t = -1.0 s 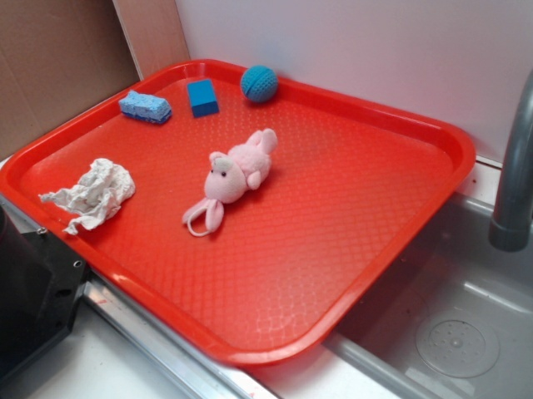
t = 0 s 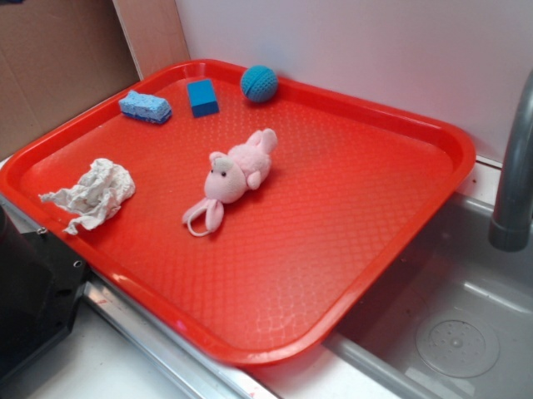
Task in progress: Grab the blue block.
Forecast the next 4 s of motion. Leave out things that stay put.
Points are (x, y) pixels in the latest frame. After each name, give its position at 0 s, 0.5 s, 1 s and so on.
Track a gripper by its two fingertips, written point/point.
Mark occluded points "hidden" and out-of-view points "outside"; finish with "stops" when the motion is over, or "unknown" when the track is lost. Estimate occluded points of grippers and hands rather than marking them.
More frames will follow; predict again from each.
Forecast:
blue rectangular block: (202, 98) (202, 98) (202, 98) (202, 98) (202, 98) (202, 98) (198, 88) (189, 64) (147, 23)
blue two-layer sponge: (145, 107) (145, 107) (145, 107) (140, 107) (132, 107) (121, 111) stops
blue crocheted ball: (259, 84) (259, 84) (259, 84) (259, 84) (259, 84) (258, 85) (263, 85) (273, 88) (268, 86)
robot's right gripper: (21, 1)/outside (90, 29)/(160, 10) (145, 64)/(201, 42) (166, 78)/(213, 56) (177, 101)/(222, 81) (188, 104)/(222, 88) (189, 102)/(223, 89) (190, 72)/(230, 64) (164, 33)/(208, 26)

